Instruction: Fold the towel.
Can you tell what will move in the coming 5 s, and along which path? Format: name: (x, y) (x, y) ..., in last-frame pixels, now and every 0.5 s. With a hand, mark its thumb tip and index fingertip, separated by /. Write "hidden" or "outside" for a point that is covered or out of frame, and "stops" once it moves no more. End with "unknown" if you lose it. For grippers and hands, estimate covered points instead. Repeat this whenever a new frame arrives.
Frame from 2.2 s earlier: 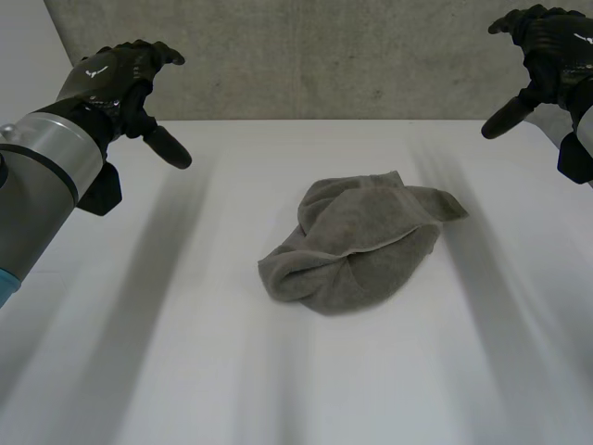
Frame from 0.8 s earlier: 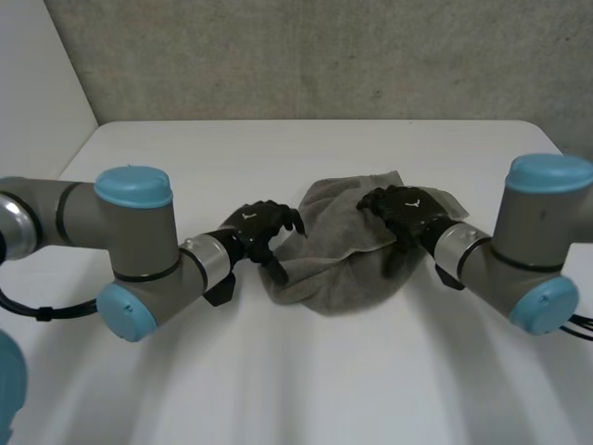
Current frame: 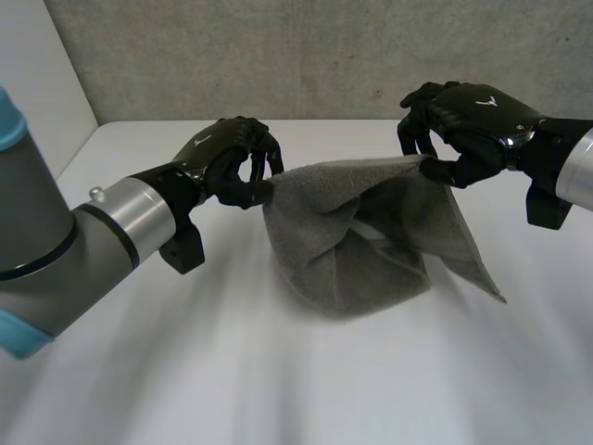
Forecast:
gray towel: (370, 230) (429, 126) (412, 203) (405, 253) (401, 290) (401, 290) (398, 280) (387, 273) (373, 267) (359, 262) (357, 260)
left hand: (270, 190)/(278, 174) outside (271, 253)/(288, 197) (296, 264)/(312, 217) (317, 280)/(333, 241) (317, 290)/(331, 251) (323, 273)/(332, 254) (317, 267)/(329, 242) (308, 264)/(324, 228) (298, 262)/(319, 213) (294, 255)/(309, 212)
right hand: (424, 167)/(410, 154) outside (442, 108)/(424, 96) (477, 201)/(438, 155) (501, 279)/(442, 196) (429, 304)/(381, 228) (402, 283)/(375, 246) (410, 288)/(382, 245) (424, 301)/(388, 240) (438, 314)/(394, 236) (438, 319)/(392, 236)

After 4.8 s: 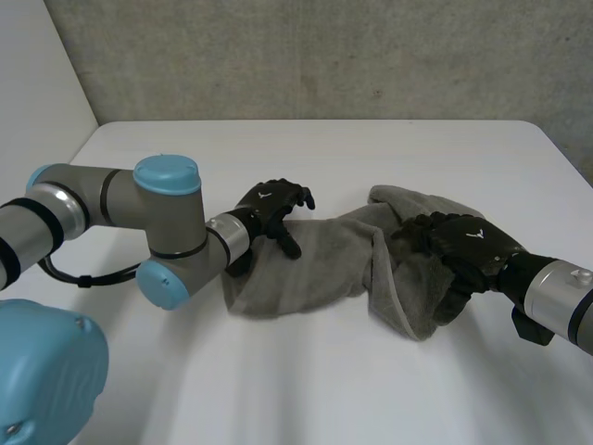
gray towel: (357, 261) (357, 259) (359, 257) (335, 257) (311, 257) (293, 257) (283, 258) (279, 257) (295, 249) (324, 246) (325, 246)
left hand: (296, 255)/(312, 208) (291, 254)/(303, 219) (281, 225)/(291, 213) (231, 228)/(240, 216) (181, 231)/(189, 218) (153, 232)/(160, 219) (157, 229)/(164, 216) (160, 228)/(167, 214) (166, 229)/(171, 214) (173, 235)/(179, 220) (174, 236)/(179, 221)
right hand: (439, 319)/(393, 236) (437, 319)/(391, 236) (435, 324)/(388, 242) (426, 287)/(390, 229) (417, 250)/(393, 216) (414, 232)/(397, 213) (422, 241)/(406, 224) (431, 240)/(418, 225) (458, 219)/(443, 193) (502, 266)/(473, 196) (498, 267)/(468, 199)

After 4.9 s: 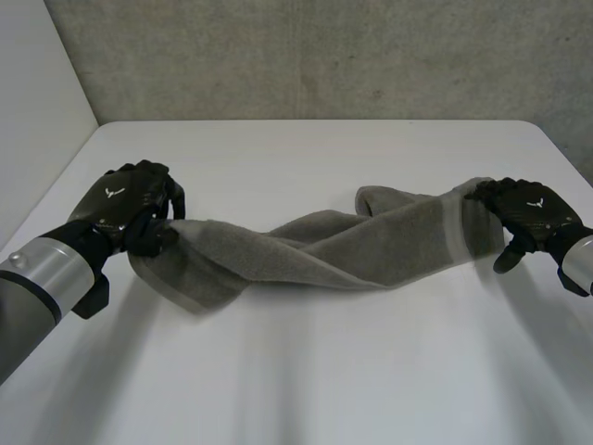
gray towel: (324, 246) (325, 249) (326, 251) (327, 253) (327, 253) (327, 253) (327, 253) (327, 253) (318, 251) (303, 228) (297, 203)
left hand: (173, 235)/(179, 221) (175, 239)/(181, 225) (177, 243)/(184, 229) (178, 246)/(186, 231) (179, 246)/(186, 232) (179, 248)/(186, 233) (179, 248)/(187, 235) (179, 247)/(186, 233) (178, 246)/(185, 231) (145, 164)/(151, 146) (148, 92)/(152, 74)
right hand: (498, 268)/(466, 197) (498, 263)/(475, 208) (498, 259)/(484, 219) (497, 253)/(489, 227) (493, 246)/(487, 232) (489, 246)/(482, 231) (486, 251)/(478, 228) (491, 239)/(482, 233) (489, 208)/(485, 196) (566, 164)/(559, 152) (502, 103)/(488, 84)

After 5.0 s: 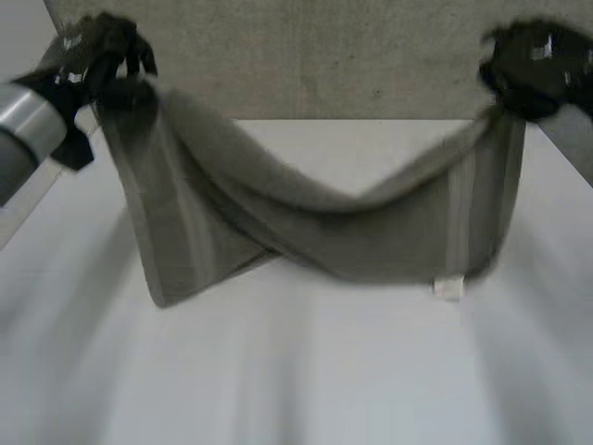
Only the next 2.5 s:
gray towel: (297, 203) (297, 114) (334, 194) (370, 273) (329, 261) (322, 244)
left hand: (148, 92)/(152, 74) (141, 76)/(146, 56) (163, 170)/(170, 151) (185, 263)/(193, 247) (170, 243)/(174, 231) (164, 227)/(171, 215)
right hand: (502, 103)/(488, 84) (537, 46)/(535, 32) (565, 138)/(562, 125) (591, 229)/(588, 218) (479, 190)/(473, 181) (470, 158)/(467, 148)

